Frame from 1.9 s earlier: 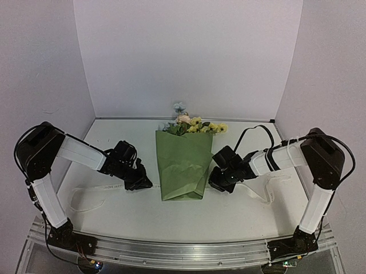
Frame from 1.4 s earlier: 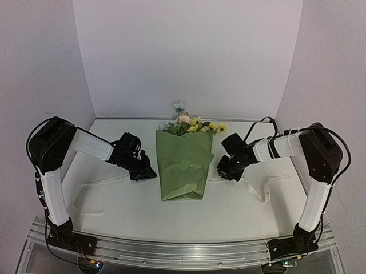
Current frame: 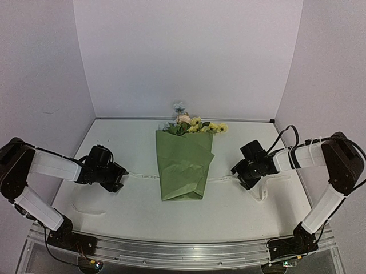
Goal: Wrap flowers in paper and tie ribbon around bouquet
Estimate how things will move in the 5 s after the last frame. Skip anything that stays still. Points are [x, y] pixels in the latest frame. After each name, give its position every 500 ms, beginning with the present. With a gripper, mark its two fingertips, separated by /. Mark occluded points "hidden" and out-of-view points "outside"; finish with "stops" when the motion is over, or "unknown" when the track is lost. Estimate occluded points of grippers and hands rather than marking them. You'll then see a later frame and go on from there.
white printed ribbon: [177, 180] [178, 180] [178, 178] [180, 168] stops
left gripper: [122, 187]/[128, 173] [123, 179]/[125, 170] [122, 171]/[123, 169] [128, 164]/[129, 163] [128, 163]/[129, 160] [114, 170]/[117, 160] [102, 177]/[107, 161] [103, 180]/[108, 163] [99, 176]/[102, 164] [95, 171]/[97, 166] [89, 165]/[91, 163]
right gripper: [241, 184]/[232, 171] [239, 179]/[233, 171] [238, 173]/[236, 171] [241, 162]/[239, 160] [240, 158]/[238, 156] [255, 168]/[249, 160] [269, 178]/[258, 163] [267, 180]/[257, 166] [264, 177]/[257, 167] [261, 174]/[257, 168] [264, 165]/[261, 161]

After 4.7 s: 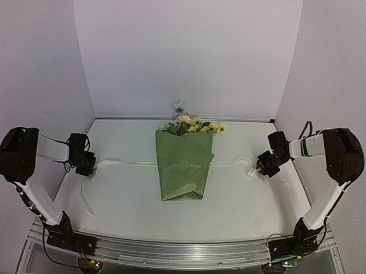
white printed ribbon: [180, 167] [180, 165] [181, 163] [184, 162] [191, 159] [211, 160] [211, 164] [206, 162] [203, 161] [200, 163] [198, 164]
left gripper: [93, 169]/[94, 167] [86, 161]/[87, 159] [82, 154]/[83, 152] [91, 149]/[92, 147] [139, 123]/[139, 121] [202, 142]/[203, 140] [220, 166]/[222, 164] [197, 148]/[197, 146] [174, 133]/[175, 128] [168, 141]/[169, 128] [168, 143]/[170, 131]
right gripper: [260, 173]/[257, 168] [268, 157]/[265, 154] [275, 146]/[273, 144] [276, 143]/[274, 142] [265, 137]/[264, 136] [258, 138]/[256, 137] [245, 130]/[243, 128] [219, 123]/[218, 121] [196, 124]/[195, 123] [178, 139]/[176, 137] [181, 148]/[177, 146]

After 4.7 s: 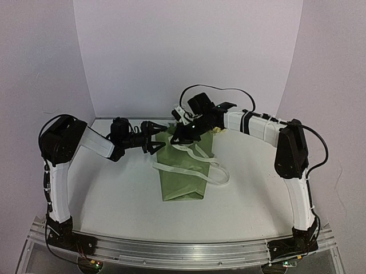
white printed ribbon: [199, 164] [197, 163] [194, 161] [193, 160] [192, 159] [191, 156] [188, 157] [186, 158] [188, 159] [185, 161] [185, 164]
left gripper: [165, 144]/[168, 128] [170, 141]/[171, 132] [175, 138]/[175, 136] [176, 132]/[176, 131] [176, 130]/[176, 129] [177, 131]/[177, 129] [171, 136]/[171, 134] [167, 143]/[167, 142] [153, 149]/[153, 147] [163, 158]/[163, 156] [165, 171]/[165, 170]
right gripper: [172, 144]/[170, 142] [187, 150]/[181, 148] [204, 158]/[195, 156] [223, 169]/[215, 171] [221, 171]/[219, 171] [219, 144]/[217, 143] [206, 131]/[205, 130] [199, 133]/[197, 131] [197, 126]/[195, 124] [180, 137]/[178, 136] [172, 159]/[170, 157]

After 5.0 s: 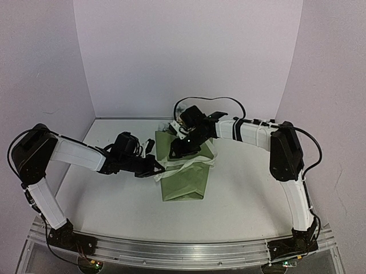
left gripper: [165, 171]/[165, 169] [164, 179]/[164, 178] [164, 183]/[164, 182] [165, 187]/[165, 186] [165, 189]/[165, 187] [164, 187]/[164, 185] [163, 186]/[163, 184] [161, 187]/[161, 186] [158, 189]/[158, 187] [159, 186]/[159, 184] [163, 181]/[163, 179]
right gripper: [172, 159]/[170, 157] [176, 166]/[174, 164] [179, 167]/[176, 165] [182, 168]/[178, 165] [183, 167]/[179, 164] [183, 162]/[179, 159] [183, 159]/[178, 156] stops

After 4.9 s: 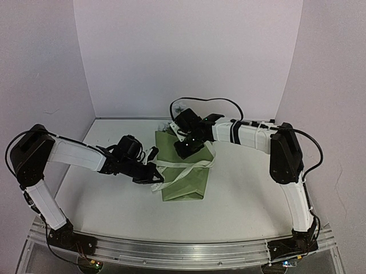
left gripper: [164, 182]/[164, 180] [156, 179]/[156, 178] [156, 181]/[156, 179] [157, 184]/[157, 183] [149, 190]/[149, 188] [155, 173]/[155, 171] [162, 170]/[162, 169] [169, 175]/[169, 174] [168, 175]/[171, 172] [165, 172]/[171, 168] [161, 170]/[170, 163]
right gripper: [183, 159]/[178, 155] [184, 160]/[178, 157] [184, 161]/[179, 158] [186, 163]/[180, 159] [181, 165]/[175, 161] [182, 172]/[175, 168] [182, 171]/[176, 168] [181, 167]/[178, 164] stops

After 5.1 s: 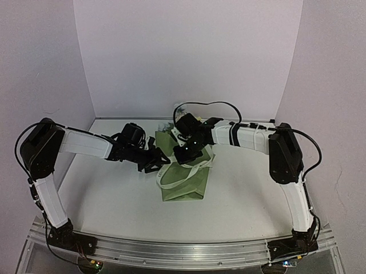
left gripper: [160, 169]/[170, 162] [160, 173]/[167, 169] [168, 170]/[169, 169] [172, 161]/[173, 159] [170, 163]/[172, 160] [159, 154]/[165, 148] [161, 145]/[168, 140] [172, 148]/[179, 145] [173, 151]/[178, 149] [175, 153]/[178, 153] [170, 151]/[172, 151]
right gripper: [181, 164]/[179, 163] [181, 165]/[179, 163] [182, 167]/[180, 165] [181, 166]/[178, 164] [174, 163]/[172, 161] [177, 166]/[175, 165] [182, 165]/[180, 164] [189, 159]/[187, 158] [200, 157]/[198, 156] [210, 155]/[208, 154] [210, 154]/[208, 153]

